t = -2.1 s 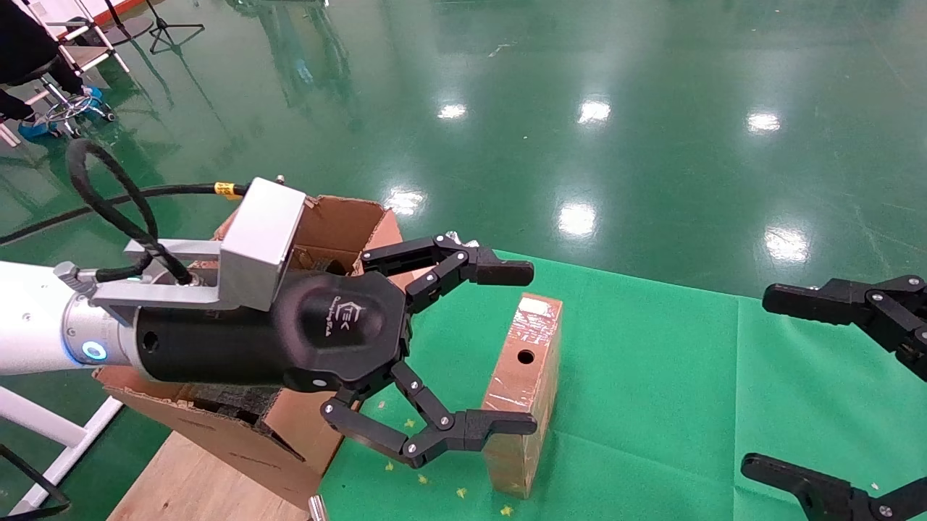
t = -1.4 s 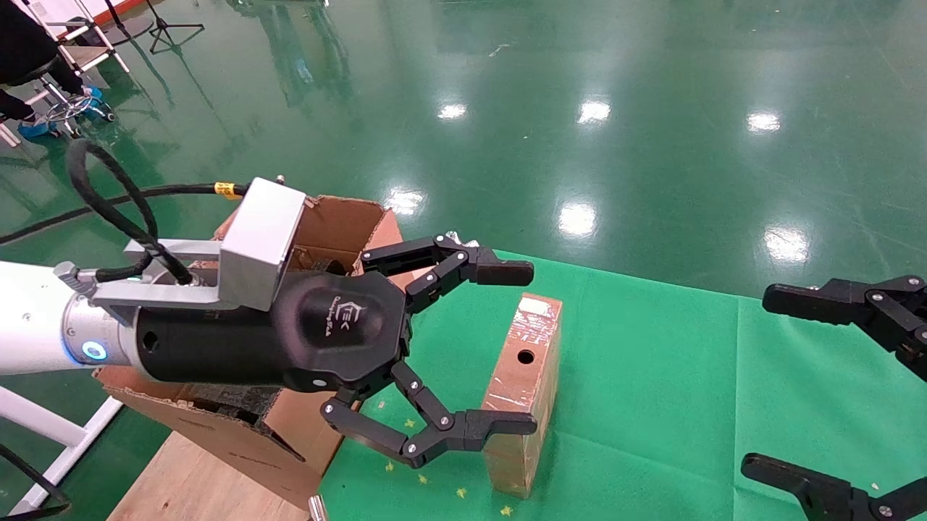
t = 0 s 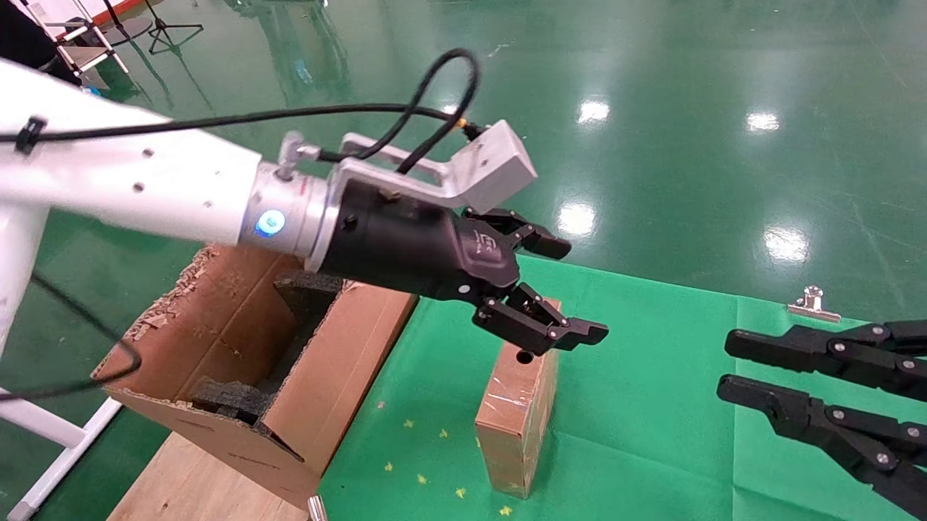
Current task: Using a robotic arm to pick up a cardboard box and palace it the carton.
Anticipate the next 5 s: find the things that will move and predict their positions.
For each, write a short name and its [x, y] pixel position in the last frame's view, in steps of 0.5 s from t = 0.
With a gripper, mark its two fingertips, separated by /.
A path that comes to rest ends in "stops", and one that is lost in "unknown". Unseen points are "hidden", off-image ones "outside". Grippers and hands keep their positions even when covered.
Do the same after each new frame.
small brown cardboard box: [520, 394] [520, 394] [520, 394] [520, 394] [520, 394] [518, 393] [510, 356] [450, 201] [274, 174] [246, 236] [217, 297]
robot's left gripper: [623, 378]/[598, 295] [570, 363]/[524, 311] [591, 360]/[530, 320] [593, 395]/[532, 351] [587, 398]/[527, 353] [584, 395]/[532, 357] [576, 354]/[545, 332] [475, 176]/[461, 165] [284, 171]/[272, 162] [255, 253]/[245, 244] [230, 279]/[220, 271]

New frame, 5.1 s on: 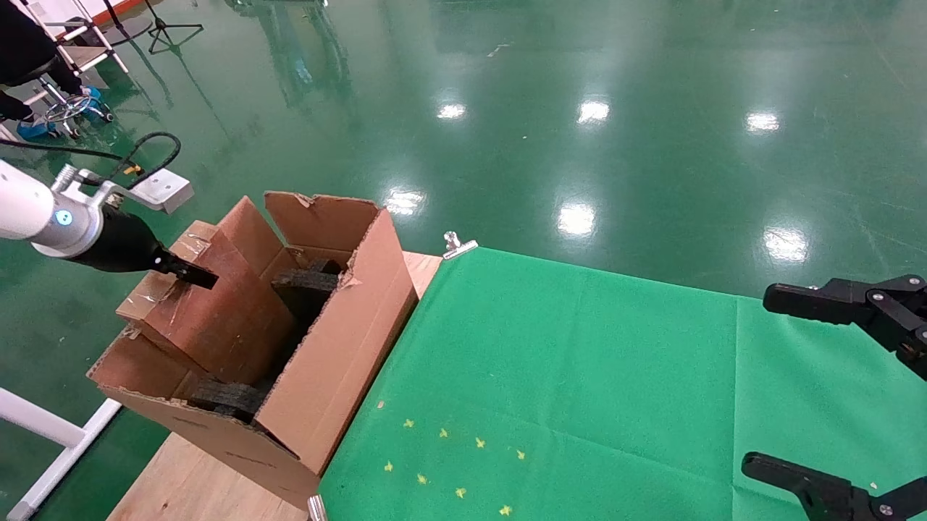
small brown cardboard box: [211, 310] [220, 324] [229, 338] [240, 350] [261, 357] [282, 365] stops
robot's left gripper: [228, 279]/[218, 272] [237, 299]/[228, 293] [259, 337]/[250, 332] [265, 331]/[256, 326] [267, 300]/[249, 291] [282, 267]/[249, 251] [293, 239]/[253, 219] [370, 249]/[335, 225] [454, 263]/[424, 229] [523, 302]/[499, 241] [571, 432]/[564, 302]

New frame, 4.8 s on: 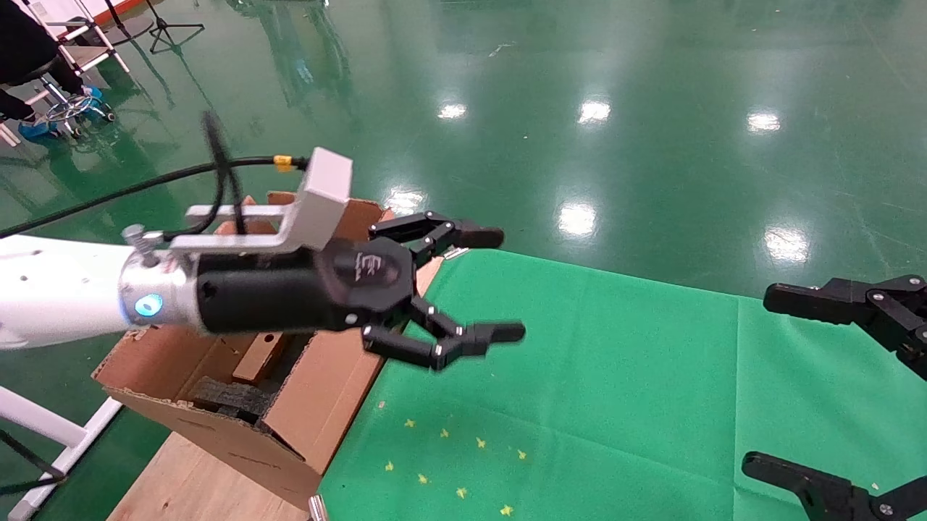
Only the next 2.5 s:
robot's left gripper: [556, 362]/[541, 268] outside/[581, 349] [577, 508]/[579, 341] [576, 496]/[577, 334] stops

